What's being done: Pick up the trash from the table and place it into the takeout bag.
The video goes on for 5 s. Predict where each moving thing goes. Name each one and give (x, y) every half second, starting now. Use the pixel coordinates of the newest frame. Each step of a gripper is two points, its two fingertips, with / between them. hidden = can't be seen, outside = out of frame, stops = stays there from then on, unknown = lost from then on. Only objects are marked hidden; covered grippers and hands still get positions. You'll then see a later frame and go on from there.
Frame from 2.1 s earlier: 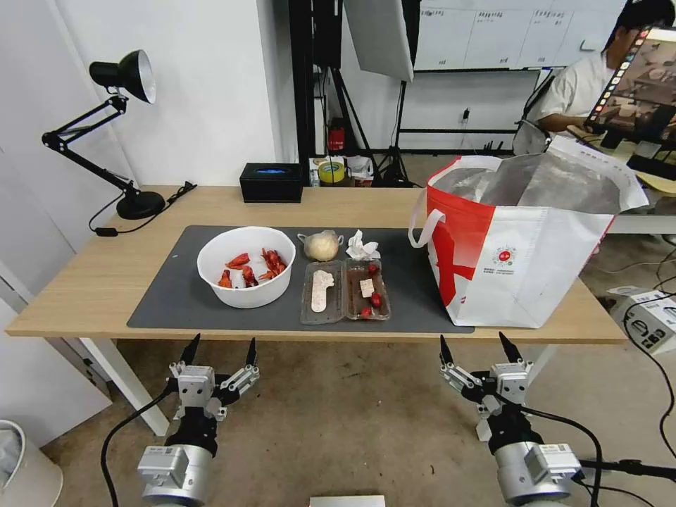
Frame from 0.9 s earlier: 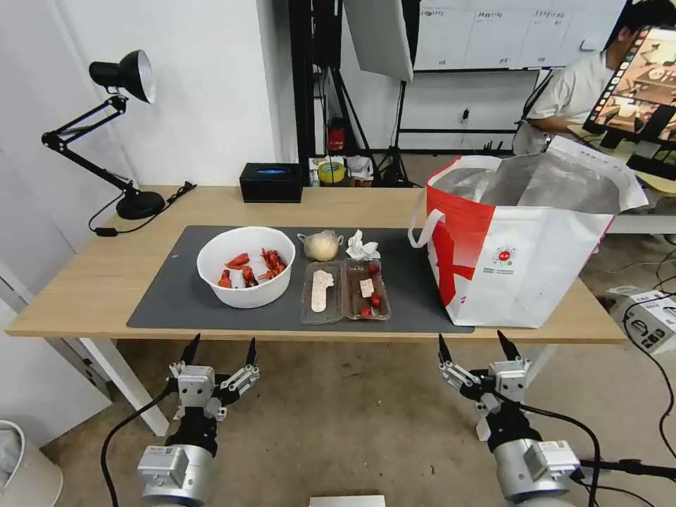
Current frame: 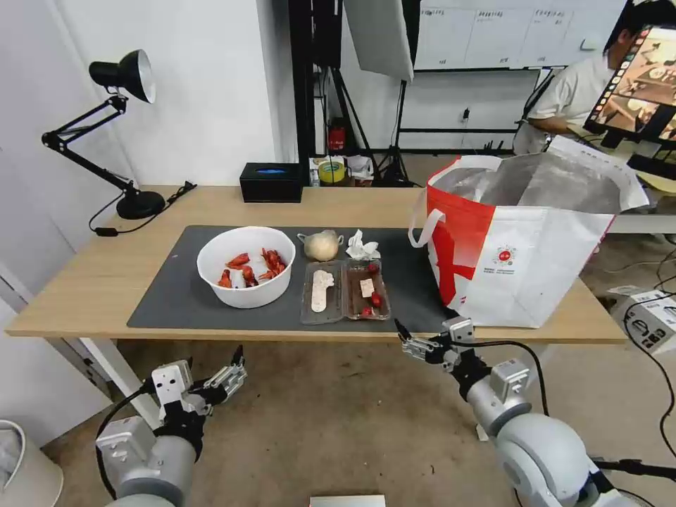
clear plastic clamshell food box: (345, 292) (345, 292) (345, 292) (345, 292) (345, 292) (345, 292) (345, 292) (345, 292) (345, 291) (348, 289) (359, 284)
robot's left gripper: (190, 362)/(242, 347) (207, 355)/(251, 335) (252, 342)/(281, 313) (289, 340)/(312, 309) (314, 340)/(336, 308) (328, 331)/(350, 299) (334, 328)/(356, 296) (337, 327)/(359, 295) (336, 326)/(358, 294) (333, 321)/(354, 289) (336, 307)/(356, 274)
robot's right gripper: (441, 308)/(397, 322) (430, 304)/(386, 319) (436, 302)/(391, 317) (446, 302)/(401, 316) (454, 308)/(408, 320) (459, 312)/(413, 323) (459, 318)/(413, 328) (461, 320)/(415, 331) (460, 323)/(414, 334) (459, 326)/(414, 337) (456, 329)/(411, 340)

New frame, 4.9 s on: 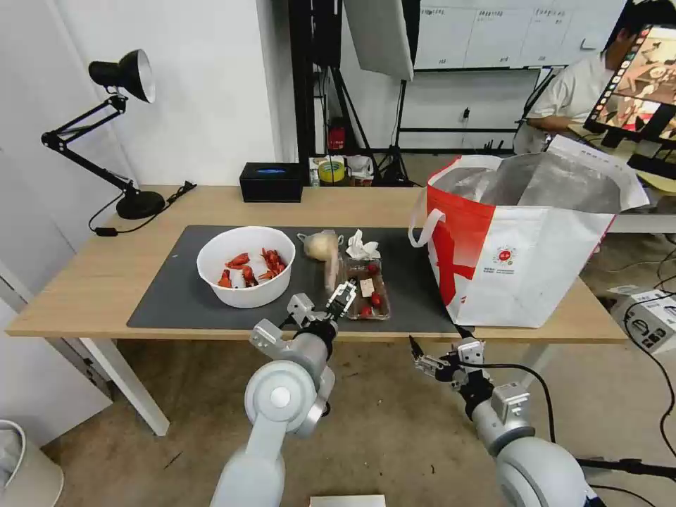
robot's left gripper: (336, 309)/(356, 276) (345, 299)/(366, 266) (356, 288)/(380, 257) (367, 274)/(395, 264) (349, 278)/(356, 279) (369, 281)/(369, 281) (370, 292)/(370, 292) (358, 294)/(358, 294) (367, 296)/(368, 296) (369, 298)/(370, 298) (372, 301)/(372, 301)
robot's right gripper: (456, 328)/(411, 339) (458, 329)/(413, 341) (461, 331)/(415, 342) (460, 328)/(414, 338) (458, 320)/(412, 327) (454, 315)/(410, 321) (437, 303)/(402, 300) (416, 266)/(394, 247) (406, 274)/(381, 253) (396, 280)/(369, 261) (383, 281)/(355, 263)

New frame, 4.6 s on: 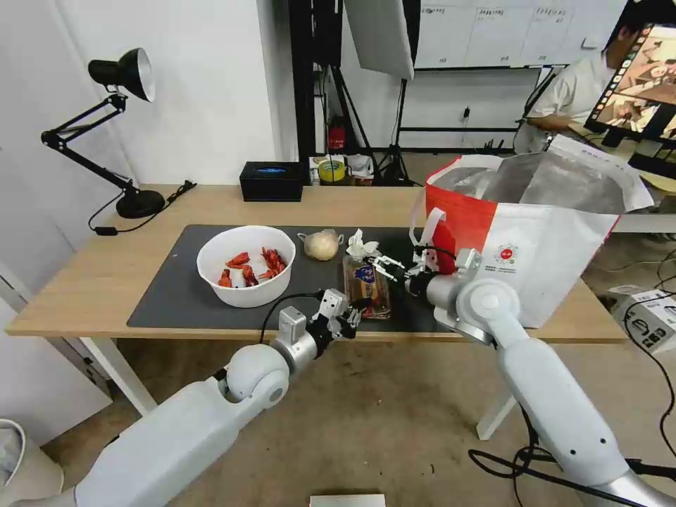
clear plastic clamshell food box: (367, 286) (367, 286) (367, 286) (366, 286) (365, 286) (364, 286) (362, 286) (363, 286) (362, 282) (389, 217) (444, 144)
robot's left gripper: (370, 300)/(371, 300) (372, 301)/(372, 301) (370, 301)/(370, 301) (372, 303)/(372, 303) (372, 304)/(372, 304) (372, 303)/(372, 303) (368, 301)/(369, 301) (338, 301)/(340, 301) (295, 304)/(320, 313) (251, 313)/(293, 324) (247, 316)/(290, 325)
robot's right gripper: (391, 279)/(365, 260) (381, 282)/(352, 264) (377, 282)/(348, 266) (374, 282)/(345, 266) (374, 280)/(348, 267) (371, 279)/(360, 274) (367, 279)/(367, 279) (368, 276)/(367, 276) (366, 265)/(366, 265) (378, 203)/(378, 203) (475, 108)/(474, 108)

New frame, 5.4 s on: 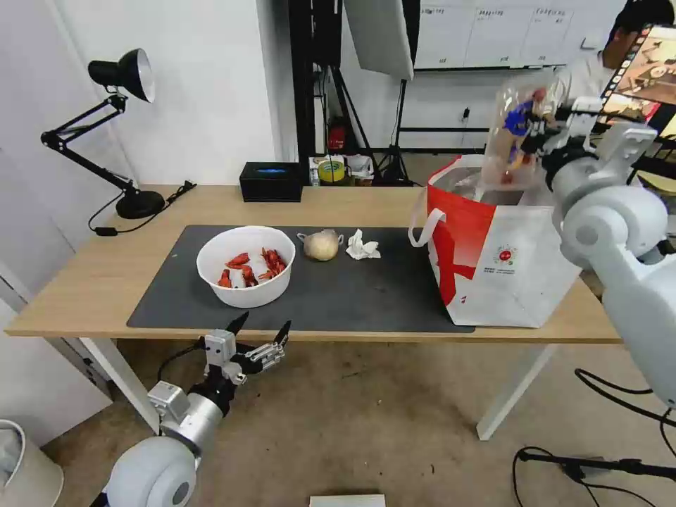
clear plastic clamshell food box: (518, 132) (505, 174) (501, 203) hidden hidden hidden hidden hidden hidden hidden hidden
robot's left gripper: (246, 315)/(290, 323) (243, 316)/(287, 324) (243, 317)/(288, 326) (238, 316)/(283, 324) (224, 315)/(270, 322) (214, 326)/(260, 331) (201, 342)/(246, 345) (200, 349)/(246, 352) stops
robot's right gripper: (530, 112)/(530, 111) (515, 162)/(514, 162) (522, 179)/(511, 177) (534, 160)/(494, 156) (440, 202)/(395, 217) (431, 273)/(387, 290) (447, 321)/(402, 332) (443, 337)/(399, 348) (443, 335)/(399, 345) (416, 307)/(373, 318) (386, 278)/(344, 287)

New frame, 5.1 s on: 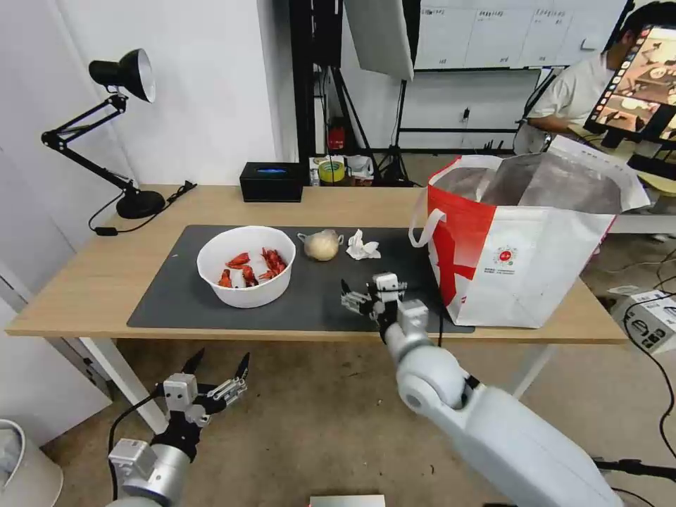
crumpled white tissue: (362, 247) (362, 247) (362, 247) (362, 247) (362, 247) (361, 242) (360, 234) (380, 197) (454, 137) (503, 121) (518, 137)
robot's left gripper: (201, 353)/(249, 355) (203, 354)/(250, 356) (202, 354)/(250, 355) (204, 353)/(251, 355) (205, 352)/(252, 354) (205, 351)/(252, 353) (206, 350)/(253, 352) (210, 349)/(258, 351) (219, 347)/(268, 350) (225, 346)/(274, 349) (225, 346)/(274, 350)
robot's right gripper: (385, 274)/(343, 282) (395, 242)/(355, 243) (391, 241)/(353, 241) (387, 246)/(351, 246) (385, 247)/(350, 248) (377, 247)/(355, 248) (358, 242)/(356, 242) (364, 223)/(364, 223) (459, 127)/(459, 127) (514, 136)/(514, 136) (531, 141)/(507, 141)

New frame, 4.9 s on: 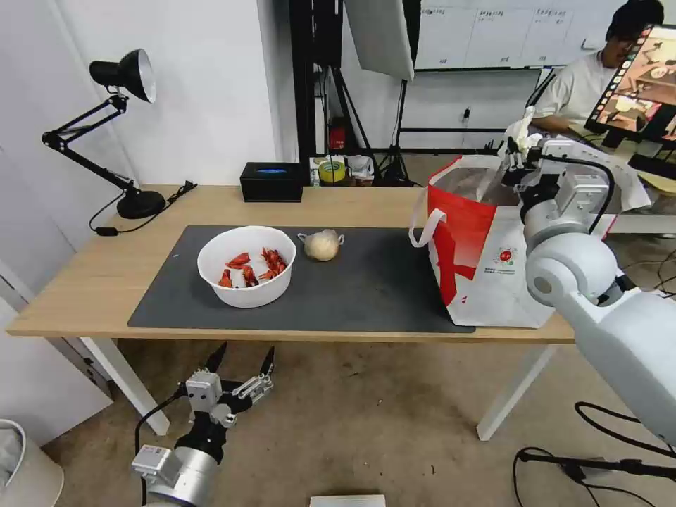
robot's left gripper: (224, 346)/(273, 350) (227, 347)/(275, 350) (223, 343)/(272, 346) (218, 345)/(267, 346) (218, 352)/(266, 354) (218, 357)/(266, 358) (218, 359)/(266, 360) (222, 358)/(270, 361) (220, 362)/(270, 365) (222, 365)/(271, 369) (221, 368)/(270, 373)
robot's right gripper: (528, 140)/(511, 140) (542, 144)/(493, 144) (460, 171)/(410, 182) (425, 256)/(380, 275) (429, 314)/(384, 329) (444, 343)/(398, 353) (443, 340)/(396, 350) (410, 287)/(368, 303) (376, 243)/(338, 256) (354, 236)/(320, 246) (335, 231)/(303, 242)

